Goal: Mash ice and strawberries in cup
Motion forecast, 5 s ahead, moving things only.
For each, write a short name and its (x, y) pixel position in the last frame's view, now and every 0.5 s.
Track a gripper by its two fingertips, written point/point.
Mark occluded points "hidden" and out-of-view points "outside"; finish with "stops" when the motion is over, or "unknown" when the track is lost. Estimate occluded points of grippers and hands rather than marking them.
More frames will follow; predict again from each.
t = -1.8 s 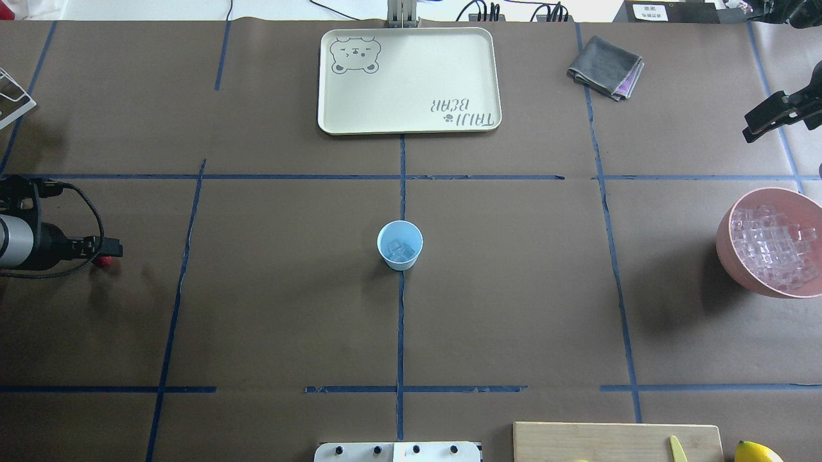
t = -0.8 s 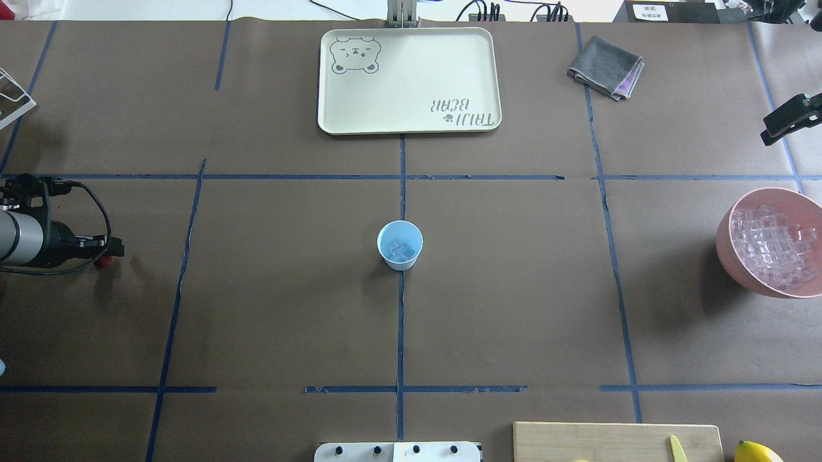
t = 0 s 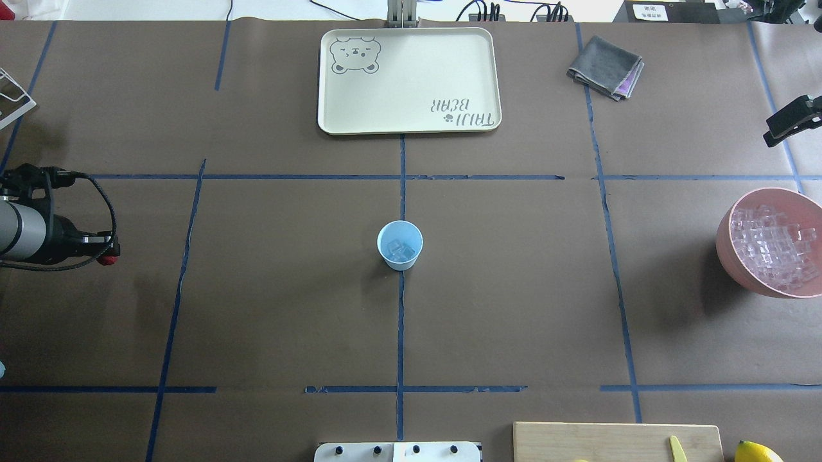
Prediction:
red strawberry: (108, 258) (207, 245) (306, 233) (405, 220) (408, 224) (402, 228) (403, 235) (403, 239) (394, 252) stops
robot's left gripper: (101, 251)/(118, 250) (170, 233)/(189, 231) (316, 219)/(334, 214) (398, 218)/(416, 213) (399, 223)/(416, 218) (392, 227)/(408, 222) (391, 232)/(408, 227) (393, 239)/(411, 233) (380, 241)/(417, 230) (319, 229)/(373, 220) (233, 190)/(290, 189)
robot's right gripper: (769, 141)/outside (809, 158)/outside outside outside outside outside outside outside outside outside outside

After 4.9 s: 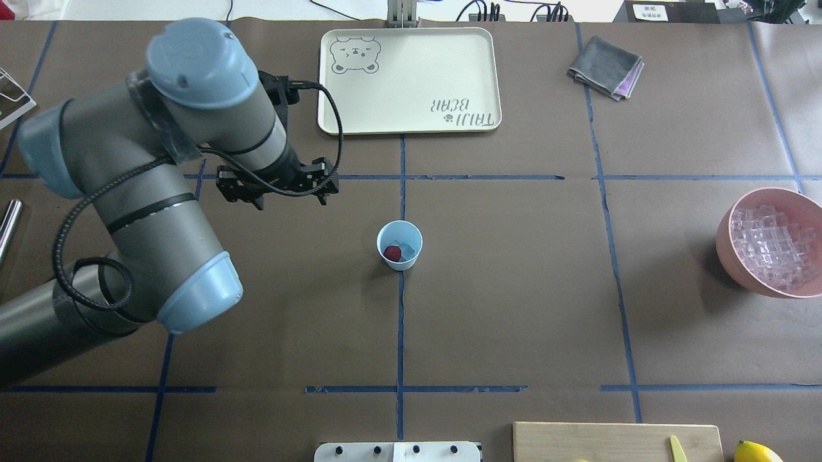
robot's left gripper: (257, 201)/(314, 198) (160, 164)/(217, 168) (14, 143)/(70, 156) outside outside outside/(14, 228) outside/(22, 234) outside/(26, 232) outside/(28, 231) (2, 231)/(22, 232) (13, 224)/(26, 225)

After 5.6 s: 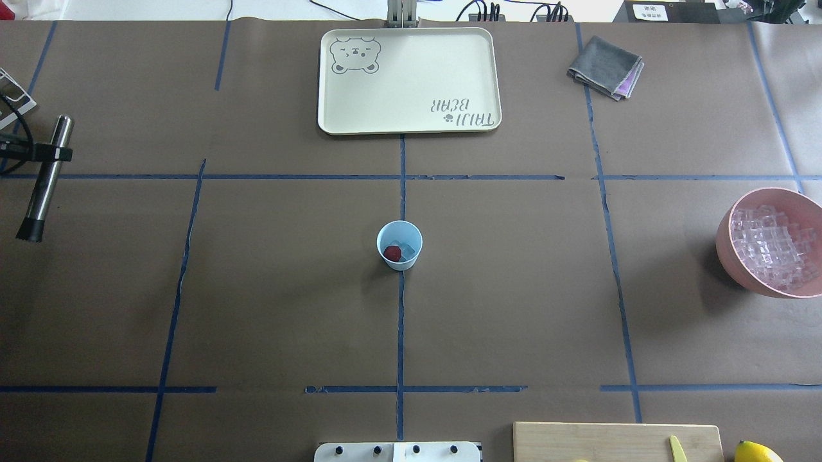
steel muddler with black tip: (46, 178) (146, 131) (225, 119) (276, 147) (318, 194) (336, 194) (353, 197) (372, 201) (389, 202) (389, 194) (389, 178)
robot's left gripper: (59, 153)/(72, 156) (150, 100)/(164, 105) (221, 86)/(236, 91) (272, 122)/(288, 126) (309, 162)/(328, 167) (324, 161)/(343, 167) (351, 169)/(369, 174) (372, 172)/(390, 177) (382, 177)/(399, 181) (381, 166)/(399, 171) (379, 150)/(398, 155)

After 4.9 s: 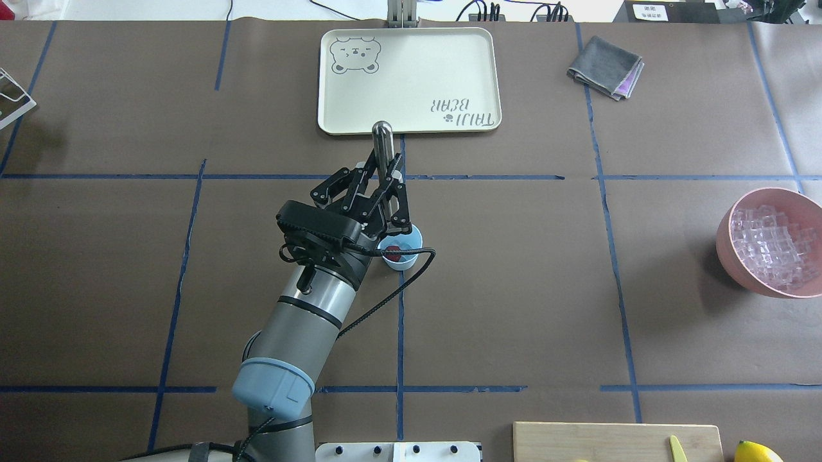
steel muddler with black tip: (389, 178) (389, 179) (393, 184) (395, 197) (397, 207) (397, 208) (396, 209) (399, 203) (404, 184) (386, 158) (345, 140)
robot's left gripper: (380, 152)/(399, 157) (377, 151)/(396, 156) (385, 156)/(403, 161) (388, 169)/(406, 174) (391, 178)/(408, 183) (390, 182)/(407, 187) (389, 184)/(406, 188) (394, 178)/(411, 182) (401, 156)/(420, 160) (366, 112)/(387, 118) (316, 85)/(333, 91)

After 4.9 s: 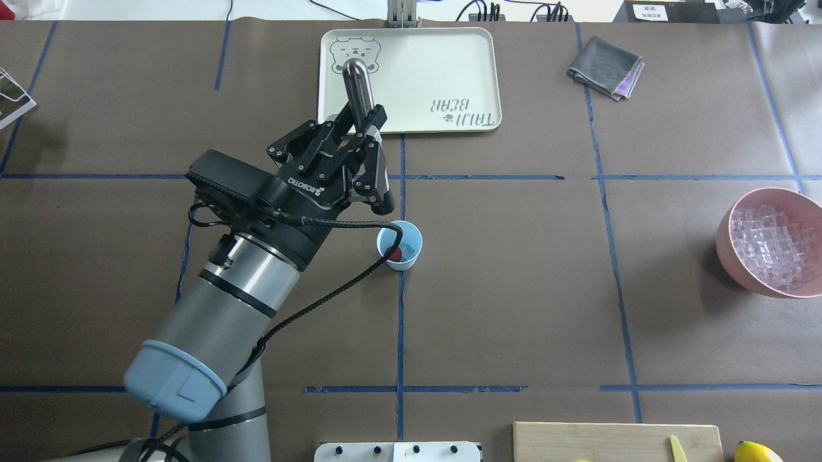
steel muddler with black tip: (369, 137) (280, 146) (190, 158) (103, 183) (55, 206) (12, 219) (0, 222) hidden hidden (0, 237) (3, 242)
robot's left gripper: (333, 88)/(352, 94) (265, 92)/(280, 97) (189, 127)/(200, 130) (107, 156)/(118, 155) (58, 183)/(69, 180) (23, 195)/(36, 194) outside/(6, 211) outside outside/(0, 221) outside/(7, 228) outside/(16, 228)

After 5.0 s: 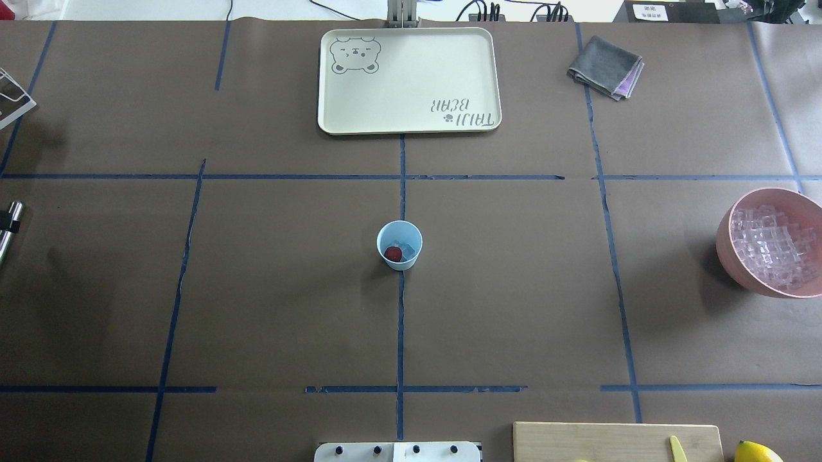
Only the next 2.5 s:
robot's left gripper: outside/(16, 228) outside outside outside stops

